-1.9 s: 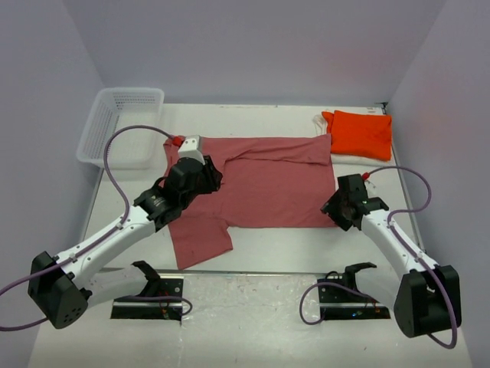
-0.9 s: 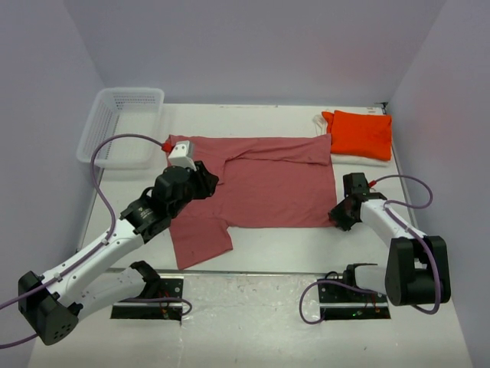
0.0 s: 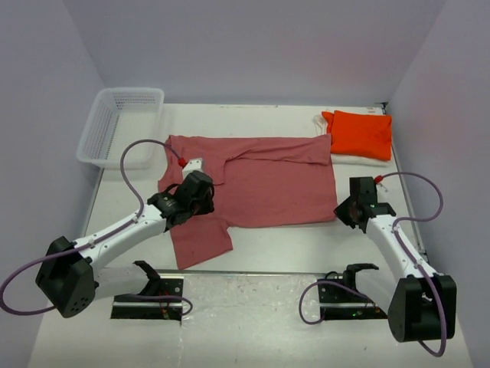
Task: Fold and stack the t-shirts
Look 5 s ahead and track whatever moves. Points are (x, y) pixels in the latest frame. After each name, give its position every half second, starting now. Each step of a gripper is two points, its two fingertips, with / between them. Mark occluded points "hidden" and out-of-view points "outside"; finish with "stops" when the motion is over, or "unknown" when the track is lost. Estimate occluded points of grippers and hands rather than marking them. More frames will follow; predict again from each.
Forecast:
robot's left gripper: (206, 204)/(212, 203) (192, 234)/(201, 231) (178, 257)/(189, 253) (177, 255)/(188, 253) (181, 255)/(191, 253) (190, 253)/(191, 253) (189, 250)/(189, 250) (195, 229)/(195, 229) (196, 212)/(198, 212) (189, 225)/(192, 223) (177, 242)/(185, 235)
robot's right gripper: (338, 214)/(338, 214) (333, 211)/(333, 211) (332, 210)/(332, 210) stops

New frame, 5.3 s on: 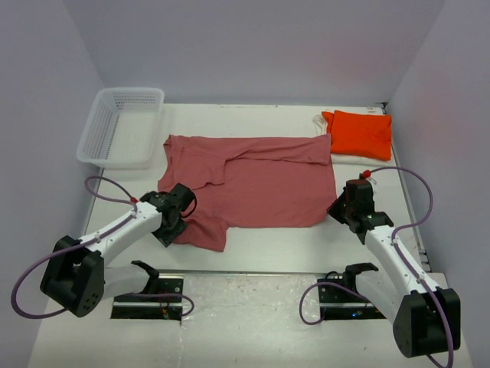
dusty pink t-shirt: (246, 186) (246, 186) (246, 186) (246, 186) (246, 186) (246, 186) (246, 186) (246, 186) (244, 182) (242, 176) (245, 169)
robot's left gripper: (169, 242)/(177, 234) (164, 241)/(170, 236) (168, 240)/(175, 235) (173, 240)/(180, 234) (174, 240)/(179, 235) (179, 241)/(184, 237) (182, 238)/(182, 238) (181, 227)/(181, 227) (176, 223)/(176, 223) (175, 189)/(175, 189) (174, 157)/(174, 157)
robot's right gripper: (329, 208)/(329, 208) (329, 208)/(329, 208) (329, 208)/(329, 208) (329, 208)/(329, 208) (329, 208)/(329, 208) (329, 208)/(329, 208) (329, 208)/(329, 208) (323, 209)/(323, 209) (334, 192)/(334, 192) (335, 180)/(335, 180) (342, 166)/(342, 166)

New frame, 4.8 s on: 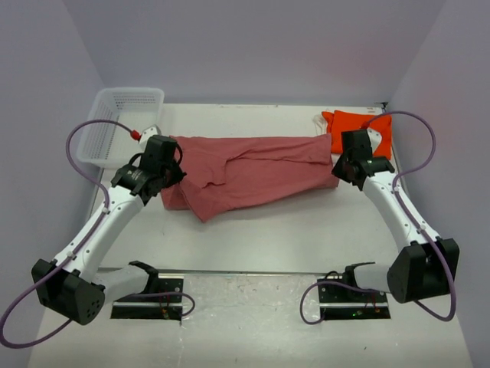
robot's left gripper: (178, 174)/(178, 174) (174, 143)/(174, 143) (175, 123)/(175, 123) (182, 130)/(182, 130) (184, 126)/(184, 126) (188, 123)/(188, 123) (181, 117)/(191, 114) (186, 103)/(188, 102) (201, 161)/(209, 159) (202, 165)/(210, 164) (204, 165)/(210, 165)
robot's right gripper: (341, 173)/(341, 173) (338, 164)/(338, 164) (333, 151)/(333, 151) (331, 152)/(331, 152) (329, 151)/(329, 151) (327, 148)/(327, 148) (325, 140)/(340, 143) (309, 124)/(326, 126) (309, 143)/(329, 146) stops

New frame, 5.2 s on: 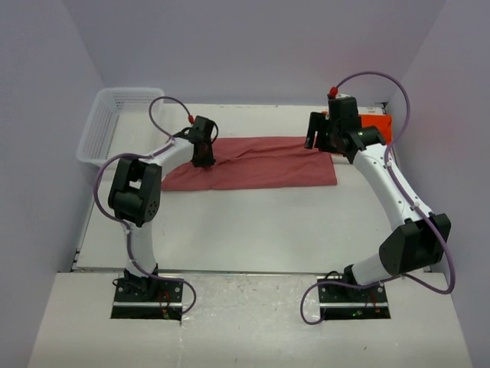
dusty pink t-shirt: (247, 163) (247, 163) (247, 163) (247, 163) (247, 163) (247, 163) (247, 163) (247, 165) (248, 172) (252, 183) (253, 189)
robot's left gripper: (205, 166)/(209, 165) (208, 167)/(208, 167) (211, 157)/(211, 157) (222, 121)/(236, 121) (203, 136)/(203, 136) (201, 162)/(201, 162) (195, 163)/(195, 163) (195, 160)/(195, 160) (195, 153)/(195, 153) (211, 143)/(211, 143) (226, 135)/(226, 135)
robot's right gripper: (307, 143)/(327, 146) (306, 144)/(326, 146) (305, 146)/(325, 148) (303, 148)/(323, 151) (308, 153)/(308, 153) (288, 168)/(288, 168) (278, 176)/(278, 176) (278, 181)/(278, 181) (275, 200)/(275, 200) (263, 214)/(263, 214) (239, 215)/(239, 215)

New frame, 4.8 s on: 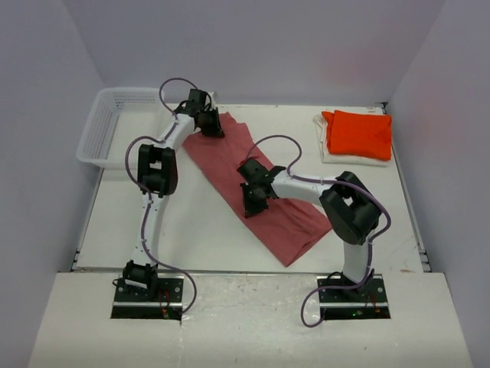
dusty pink t-shirt: (254, 188) (251, 190) (251, 190) (251, 190) (249, 185) (242, 175) stops
robot's left gripper: (224, 137)/(224, 137) (226, 129)/(226, 129) (237, 132)/(237, 132) (229, 166)/(229, 166) (233, 157)/(233, 157) (228, 144)/(228, 144) (226, 143)/(226, 143) (224, 115)/(227, 115) (241, 189)/(241, 189) (243, 216)/(243, 216) (247, 226)/(247, 226)
robot's right gripper: (247, 216)/(247, 216) (237, 203)/(237, 203) (277, 211)/(277, 211) (288, 236)/(288, 236) (273, 241)/(273, 241) (249, 231)/(249, 231) (236, 235)/(236, 235) (254, 217)/(254, 217) (314, 174)/(314, 174) (312, 177)/(312, 177) (300, 190)/(300, 190)

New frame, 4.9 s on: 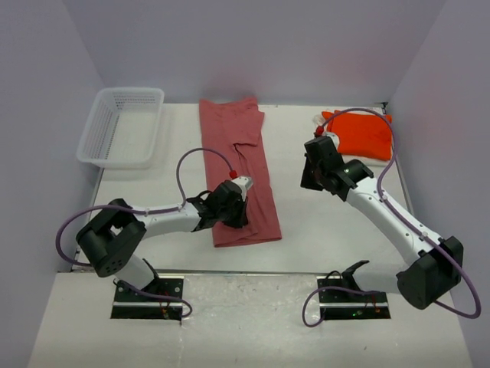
dusty pink t-shirt: (239, 173) (239, 179) (238, 184) (238, 185) stops
robot's left gripper: (247, 222)/(247, 222) (246, 234)/(246, 234) (243, 242)/(243, 242) (243, 245)/(243, 245) (241, 246)/(241, 246) (240, 247)/(240, 247) (240, 247)/(240, 247) (240, 247)/(240, 247) (214, 242)/(227, 245) (199, 253)/(214, 253) (200, 260)/(213, 260)
robot's right gripper: (305, 182)/(305, 182) (291, 204)/(292, 204) (280, 225)/(289, 226) (277, 244)/(286, 246) (273, 251)/(281, 252) (271, 251)/(277, 252) (270, 255)/(273, 255) (269, 256)/(269, 256) stops

